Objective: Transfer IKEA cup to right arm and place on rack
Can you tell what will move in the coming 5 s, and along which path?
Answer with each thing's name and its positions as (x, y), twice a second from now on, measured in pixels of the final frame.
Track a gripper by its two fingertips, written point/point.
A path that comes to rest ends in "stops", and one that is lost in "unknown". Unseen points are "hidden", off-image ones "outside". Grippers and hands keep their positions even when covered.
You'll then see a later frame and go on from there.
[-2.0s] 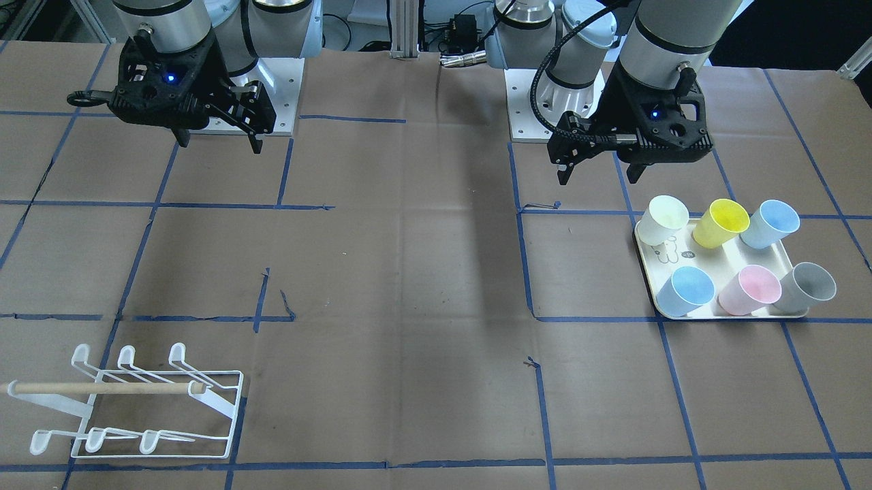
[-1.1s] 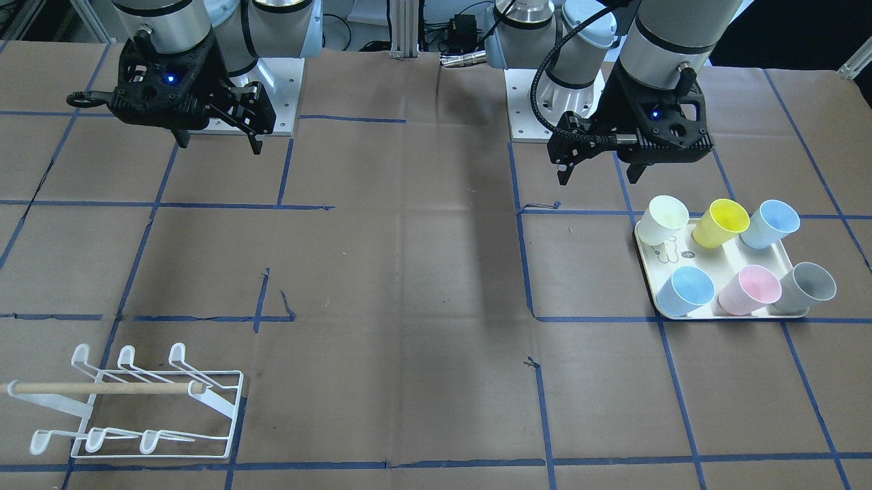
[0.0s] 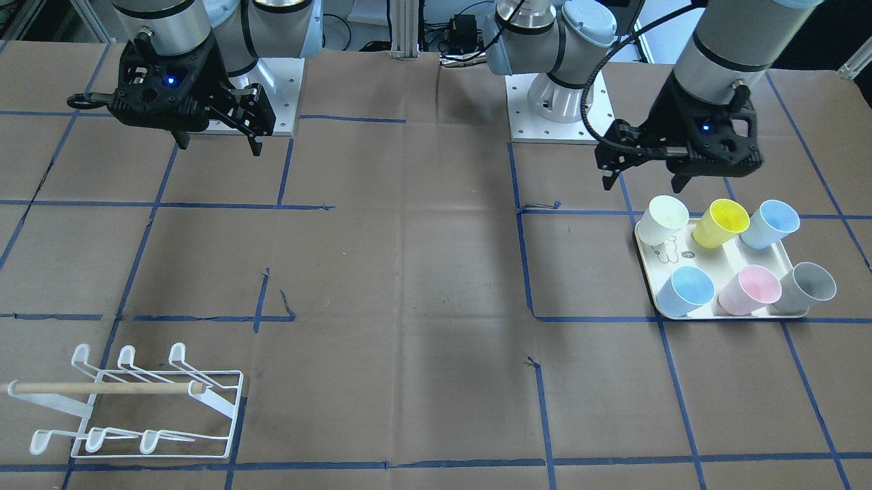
light blue cup: (685, 290) (685, 290) (685, 290) (685, 290) (685, 290) (685, 290) (689, 290) (694, 291) (669, 288) (625, 282) (581, 276)
robot's left gripper: (668, 187)/(606, 185) (732, 199)/(673, 197) (728, 234)/(674, 232) (698, 264)/(650, 264) (690, 278)/(643, 277) (689, 281)/(644, 280) (674, 284)/(664, 284) (682, 282)/(681, 282) (695, 254)/(694, 254) (639, 230)/(637, 230) (569, 237)/(567, 236)
robot's right gripper: (256, 151)/(190, 145) (257, 152)/(191, 146) (257, 152)/(191, 146) (257, 156)/(190, 152) (276, 193)/(209, 195) (317, 206)/(262, 216) (337, 188)/(307, 205) (328, 167)/(321, 192) stops

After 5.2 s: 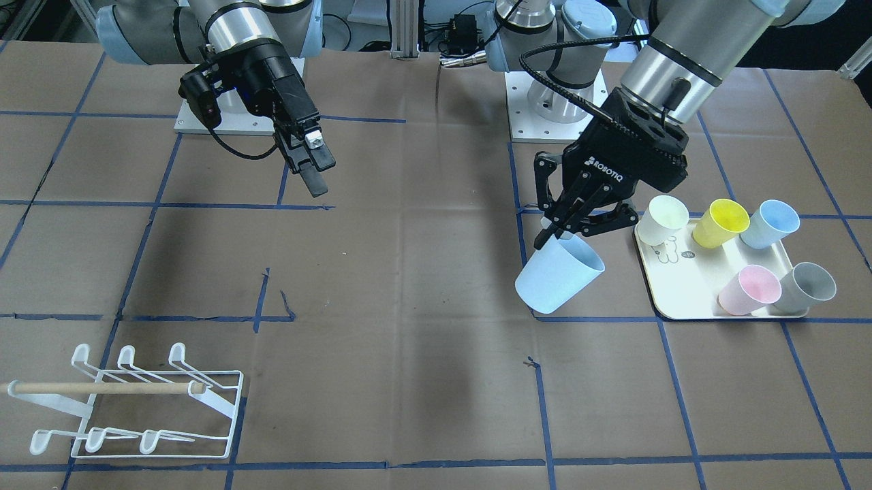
light blue cup: (560, 274) (498, 253) (450, 236) (431, 228) (413, 219) (403, 215) (403, 215) (403, 215) (405, 215) (406, 215) (381, 233)
robot's left gripper: (540, 249)/(538, 247) (480, 243)/(478, 242) (436, 206)/(435, 204) (405, 198)/(404, 197) (399, 193)/(398, 192) (399, 192)/(398, 191) (399, 192)/(398, 191) (399, 193)/(398, 191) (399, 192)/(398, 191) (400, 195)/(397, 190) (423, 209)/(392, 168)
robot's right gripper: (326, 170)/(321, 193) (327, 170)/(322, 193) (328, 173)/(322, 195) (333, 194)/(331, 201) (358, 197)/(355, 200) (380, 208)/(374, 208) (393, 222)/(384, 220) (395, 229)/(387, 226) (398, 232)/(391, 229) stops

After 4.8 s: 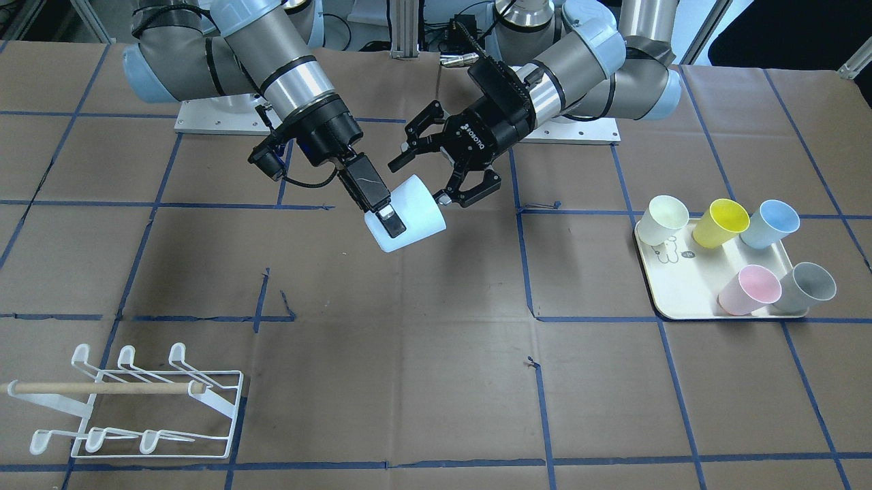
light blue cup: (406, 215) (337, 265) (269, 315) (200, 364) (162, 399) (129, 431) (113, 449) (140, 444) (165, 440) stops
robot's left gripper: (413, 205)/(392, 176) (458, 218)/(415, 168) (536, 238)/(484, 193) (614, 291)/(550, 261) (633, 253)/(567, 244) (624, 168)/(563, 165) (626, 153)/(565, 151) (667, 147)/(611, 147) (718, 136)/(666, 136) (711, 157)/(664, 157) (687, 194)/(643, 193)
robot's right gripper: (398, 233)/(391, 231) (381, 253)/(374, 251) (305, 309)/(295, 310) (210, 379)/(182, 374) (104, 443)/(53, 435) (104, 470)/(44, 465) (125, 464)/(67, 460) (145, 454)/(91, 450) (161, 443)/(88, 437) (134, 425)/(56, 419) (164, 324)/(98, 328)

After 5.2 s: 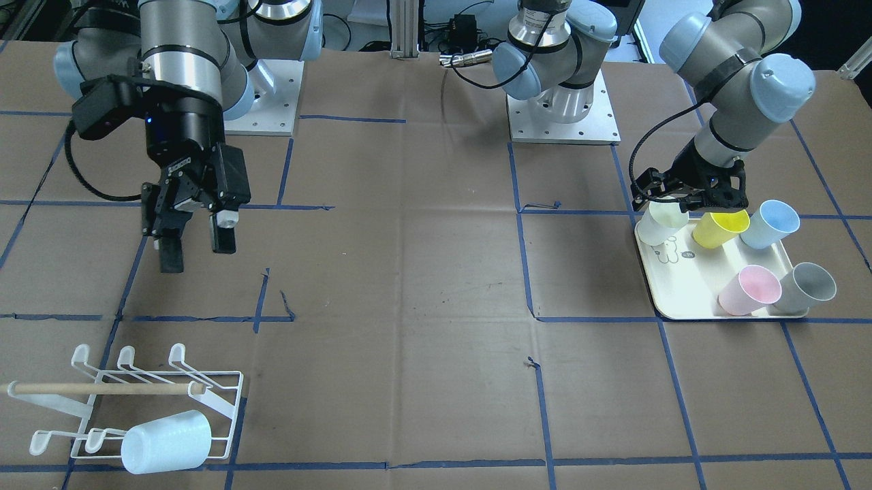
white cup: (662, 220) (662, 220) (668, 221) (688, 223) (686, 229) (635, 243) (584, 257) (530, 270) (484, 273) (463, 254) (442, 236)
robot's left gripper: (679, 208)/(636, 206) (670, 214)/(628, 212) (668, 213)/(632, 212) (659, 217)/(657, 217) (694, 217)/(693, 217) (698, 221)/(696, 221) (590, 226)/(588, 225) (513, 247)/(511, 245) (462, 240)/(461, 238) (430, 212)/(429, 211) (422, 200)/(421, 198)
robot's right gripper: (215, 262)/(166, 278) (295, 191)/(279, 224) (334, 168)/(332, 200) (337, 174)/(337, 201) (337, 176)/(337, 202) (337, 175)/(337, 202) (337, 172)/(337, 200) (339, 180)/(339, 202) (332, 181)/(341, 199) (335, 192)/(348, 204) (360, 203)/(369, 206)

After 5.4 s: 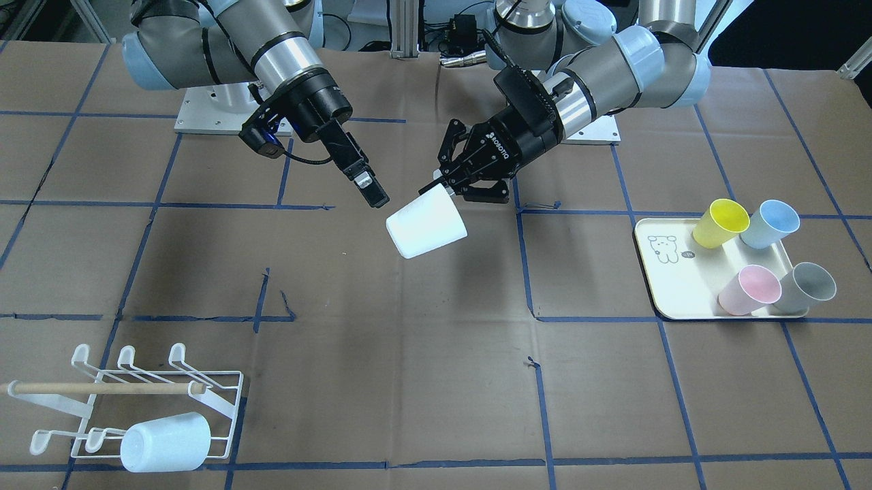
white cup: (425, 222) (425, 222) (425, 222) (425, 222) (425, 222) (427, 219) (422, 223) (403, 237) (379, 254) (277, 309) (175, 363)
robot's left gripper: (422, 199)/(421, 197) (422, 199)/(421, 197) (422, 198)/(421, 197) (421, 198)/(421, 197) (422, 198)/(421, 196) (423, 201)/(419, 194) (446, 216)/(415, 170) (518, 213)/(472, 162) (586, 243)/(532, 204) (640, 241)/(582, 219) (664, 212)/(598, 202)
robot's right gripper: (378, 203)/(383, 203) (395, 213)/(396, 210) (412, 231)/(409, 226) (417, 241)/(414, 235) (421, 243)/(418, 238) (422, 242)/(419, 238) (422, 242)/(419, 237) (421, 244)/(417, 240) (375, 278)/(371, 277) (300, 334)/(285, 336) (188, 385)/(154, 390)

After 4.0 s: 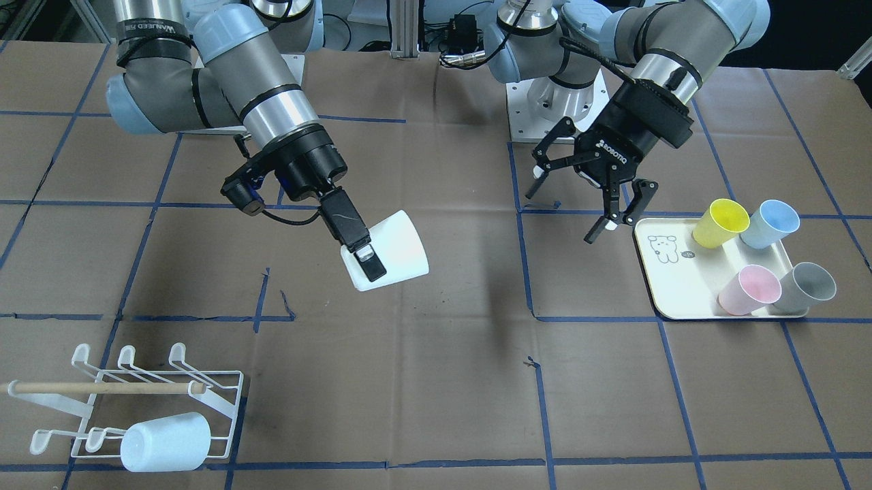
white cup: (386, 250) (283, 305) (181, 360) (104, 405) (36, 446) (4, 463) (17, 453) (34, 444) (50, 442) (64, 444) (65, 444)
robot's left gripper: (582, 240)/(528, 200) (637, 243)/(579, 220) (665, 214)/(600, 204) (638, 183)/(574, 183) (632, 182)/(570, 184) (635, 185)/(573, 187) (629, 186)/(568, 189) stops
robot's right gripper: (380, 275)/(375, 273) (306, 331)/(292, 333) (196, 382)/(164, 387) (57, 440)/outside outside outside (16, 472)/outside (35, 461)/outside (40, 452)/outside (27, 425)/outside (97, 359)/(17, 363)

